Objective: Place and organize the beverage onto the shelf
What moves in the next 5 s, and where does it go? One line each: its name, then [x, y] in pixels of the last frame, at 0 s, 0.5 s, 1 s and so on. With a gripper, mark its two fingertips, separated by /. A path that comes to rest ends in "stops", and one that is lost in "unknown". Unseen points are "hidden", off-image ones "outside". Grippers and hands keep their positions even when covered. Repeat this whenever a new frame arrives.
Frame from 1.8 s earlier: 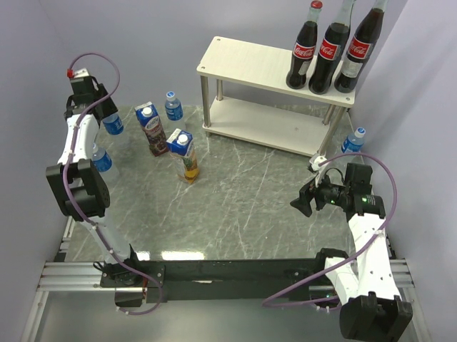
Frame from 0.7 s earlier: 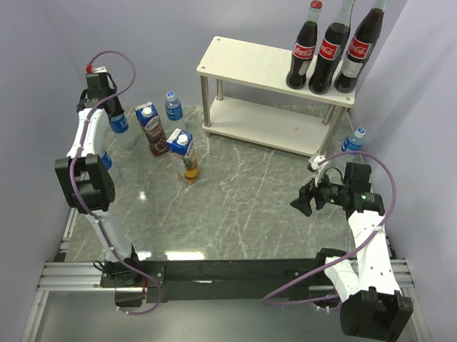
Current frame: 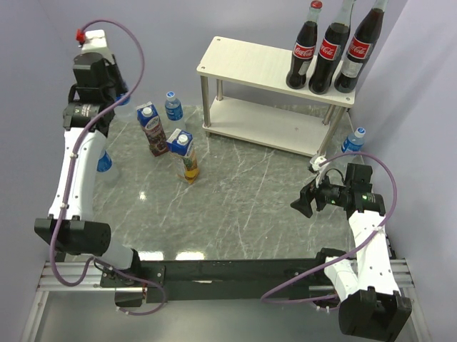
water bottle with blue label: [121, 100] [153, 95] [208, 115] [260, 154] [270, 155] [273, 153] [276, 151] [279, 150] [279, 151] [276, 160] [277, 166]
robot's left gripper: [108, 78]/[117, 77] [140, 71]/[150, 72] [198, 93]/[207, 95] [256, 131]/[263, 135] [267, 135]/[274, 140] [270, 135]/[278, 140] [274, 137]/[281, 142] [275, 137]/[282, 142] [272, 137]/[280, 142] [267, 136]/[282, 146] [249, 115]/[273, 129]
robot's right gripper: [291, 204]/[303, 189] [291, 205]/[303, 189] [281, 206]/[290, 184] [262, 182]/[272, 159] [261, 164]/[280, 149] [260, 160]/[277, 149] [256, 161]/[274, 149] [257, 163]/[275, 150] [257, 165]/[273, 153] [259, 170]/[271, 161] [267, 177]/[280, 169]

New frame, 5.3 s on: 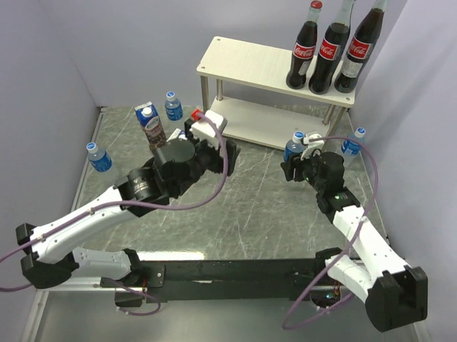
water bottle with blue label: [293, 153] [291, 144] [302, 131] [304, 126] [306, 125] [307, 126] stops
robot's left gripper: [215, 136]/[240, 149] [179, 154]/[204, 164] [175, 156]/[201, 164] [175, 156]/[200, 165] [174, 157]/[199, 165] [174, 157]/[199, 165] [173, 157]/[198, 164] [173, 157]/[198, 165] [173, 158]/[198, 166] [180, 156]/[205, 164] [170, 123]/[195, 127]
robot's right gripper: [282, 163]/[295, 158] [283, 152]/[297, 149] [293, 136]/[308, 135] [296, 129]/[310, 129] [299, 126]/[313, 127] [299, 127]/[316, 128] [300, 120]/[319, 121] [299, 123]/[319, 125] [301, 126]/[320, 127] [304, 122]/[325, 124] [298, 136]/[319, 130]

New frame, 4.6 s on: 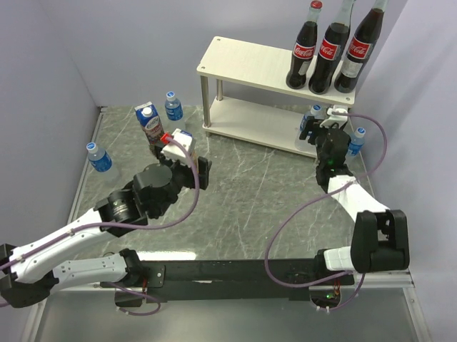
water bottle with blue label: [174, 113] [174, 113] [174, 113] [174, 113] [174, 113] [173, 111] [166, 94] [162, 68] [221, 128] [237, 158] [252, 189]
robot's left gripper: [184, 152]/[210, 161] [166, 114]/[190, 117] [164, 82]/[186, 81] [165, 91]/[183, 89] [165, 100]/[179, 98] [167, 100]/[174, 100] [157, 75]/[165, 74] [148, 37]/[158, 37] [223, 116]/[231, 120] [250, 175]/[256, 181] [257, 179]/[262, 185]
robot's right gripper: [306, 122]/[326, 123] [292, 147]/[311, 137] [277, 179]/[289, 164] [276, 185]/[287, 170] [276, 186]/[287, 170] [277, 186]/[287, 170] [277, 186]/[288, 170] [277, 186]/[288, 170] [283, 184]/[296, 168] [291, 178]/[306, 166] [291, 178]/[306, 166]

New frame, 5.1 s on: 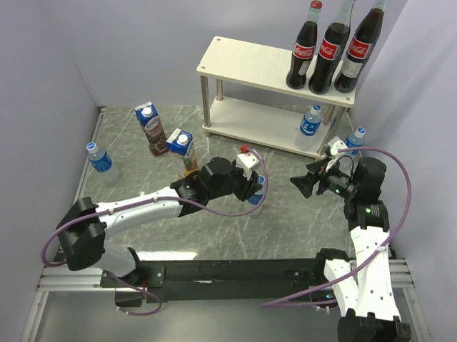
water bottle with blue label: [256, 197] [257, 197] [257, 197] [257, 197] [259, 195] [265, 188] [274, 163] [282, 136] [286, 129] [288, 124] [288, 122]
robot's left gripper: [257, 180]/[262, 186] [254, 179]/[265, 192] [243, 181]/[259, 200] [246, 195]/[262, 213] [253, 189]/[265, 201] [260, 185]/[271, 197] [268, 156]/[281, 166] [276, 134]/[289, 143] [279, 128]/[291, 136] [281, 122]/[294, 130] [282, 119]/[295, 126]
robot's right gripper: [291, 178]/[306, 166] [291, 178]/[305, 166] [291, 178]/[305, 166] [291, 178]/[305, 166] [291, 178]/[305, 166] [298, 170]/[316, 161] [316, 156]/[337, 155] stops

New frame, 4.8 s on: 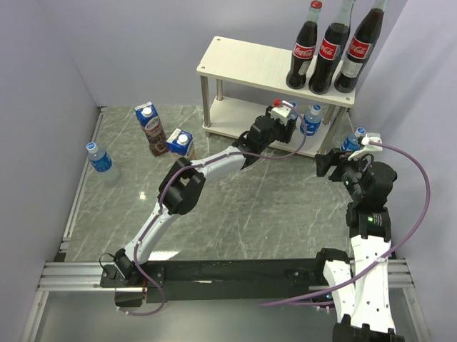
robot's left gripper: [282, 119]/[295, 127] [281, 118]/[294, 126] [281, 119]/[294, 126] [282, 120]/[295, 128] [284, 122]/[297, 130] [282, 120]/[297, 129] [284, 112]/[299, 120] [284, 111]/[298, 118] [282, 109]/[298, 117] [280, 105]/[299, 117] [270, 116]/[290, 132]

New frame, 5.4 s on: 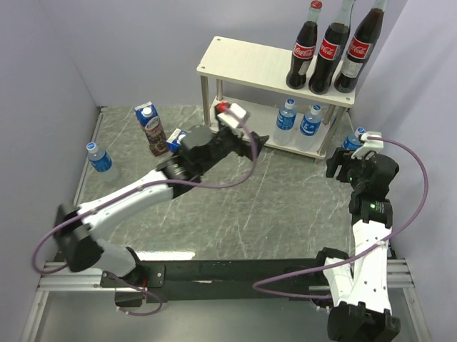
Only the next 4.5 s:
water bottle with blue label: [351, 148] [351, 148] [351, 148] [349, 148] [348, 150] [344, 168] [303, 187] [277, 201] [276, 193] [273, 190]
robot's left gripper: [246, 119]/[268, 137] [213, 153]/[234, 171] [210, 161]/[230, 177] [211, 163]/[231, 178] [211, 165]/[232, 180] [221, 166]/[241, 182] [242, 167]/[259, 184] [262, 172]/[276, 189] [266, 178]/[277, 197] [271, 180]/[283, 198]
robot's right gripper: [328, 160]/[349, 161] [353, 153]/[375, 156] [356, 140]/[373, 142] [350, 129]/[366, 131] [354, 129]/[362, 130] [349, 148]/[358, 148] [301, 168]/[308, 165] [273, 179]/[279, 174] [272, 175]/[278, 170] [270, 170]/[276, 166]

